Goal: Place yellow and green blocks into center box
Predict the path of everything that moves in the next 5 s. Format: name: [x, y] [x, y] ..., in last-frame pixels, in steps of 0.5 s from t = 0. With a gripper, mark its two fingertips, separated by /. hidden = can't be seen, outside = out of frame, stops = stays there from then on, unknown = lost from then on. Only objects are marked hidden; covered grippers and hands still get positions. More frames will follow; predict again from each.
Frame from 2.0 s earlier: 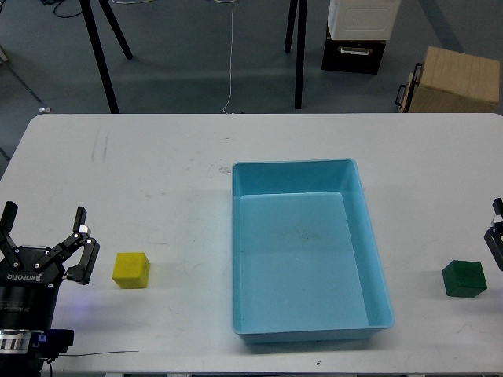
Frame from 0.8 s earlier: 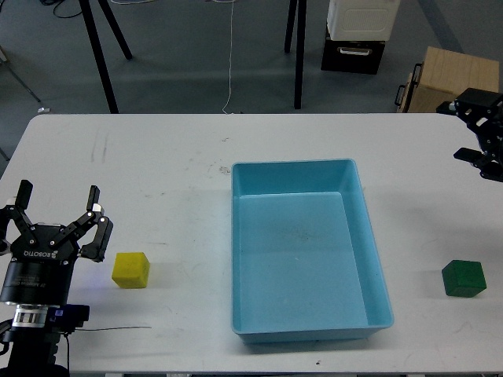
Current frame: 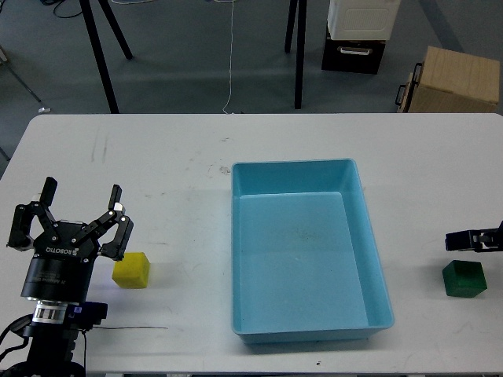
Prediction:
green block: [464, 279] [464, 279] [469, 279] [345, 220] [305, 231] [291, 253] [288, 257] stops
robot's left gripper: [59, 180]/[120, 188] [62, 184]/[121, 193] [63, 186]/[122, 194] [63, 186]/[122, 194] [64, 182]/[122, 191] [64, 181]/[123, 190] [65, 181]/[123, 190] [65, 177]/[124, 185] [63, 175]/[122, 183] [19, 157]/[83, 171] [18, 86]/[70, 140]
robot's right gripper: [449, 237]/[496, 238] [445, 264]/[491, 266] [462, 271]/[463, 271] [368, 181]/[368, 181] [278, 226]/[320, 231] [288, 164]/[326, 187] [392, 8]/[379, 64] outside/[480, 88] outside outside outside/[481, 190]

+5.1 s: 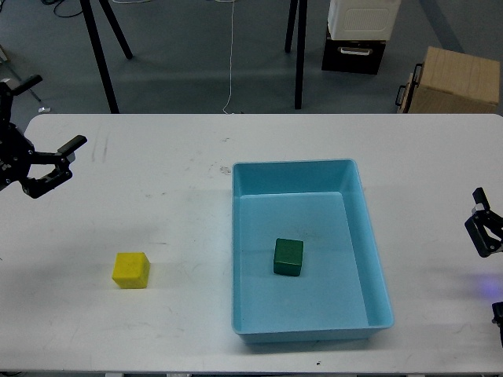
yellow block: [131, 270] [131, 270] [131, 270] [131, 270] [130, 271] [133, 251] [185, 239] [276, 253] [300, 265] [348, 310] [349, 311]
robot's left gripper: [47, 84]/[84, 140] [188, 124]/[166, 164] [178, 246]/[132, 244] [149, 262]/[104, 256] [138, 275]/[100, 269] [127, 266]/[127, 266] [200, 194]/[200, 194] [286, 253]/[270, 247] [315, 248]/[273, 236] [345, 54]/[310, 86] outside
robot's right gripper: outside/[482, 189] outside/[488, 190] outside/[490, 198] outside/[490, 201] outside/[491, 201] outside/[492, 204] outside/[494, 209] outside/[497, 212] outside/[498, 216] outside outside

